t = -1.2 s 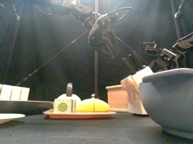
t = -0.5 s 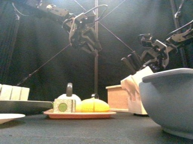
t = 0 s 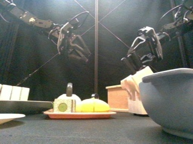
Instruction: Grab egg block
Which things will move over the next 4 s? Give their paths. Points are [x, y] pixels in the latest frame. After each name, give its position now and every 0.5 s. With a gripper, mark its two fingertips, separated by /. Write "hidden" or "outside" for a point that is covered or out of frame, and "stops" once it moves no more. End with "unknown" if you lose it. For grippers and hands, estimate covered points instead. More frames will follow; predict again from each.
left gripper: [90, 54]/[87, 61] [80, 57]/[77, 63] [74, 60]/[72, 65] [73, 60]/[70, 65] stops
right gripper: [128, 54]/[140, 61] [125, 52]/[139, 59] [131, 56]/[144, 65] [132, 61]/[145, 70] [128, 69]/[140, 77] [126, 74]/[138, 81] [126, 76]/[137, 82] [126, 79]/[135, 83] [127, 79]/[134, 83]

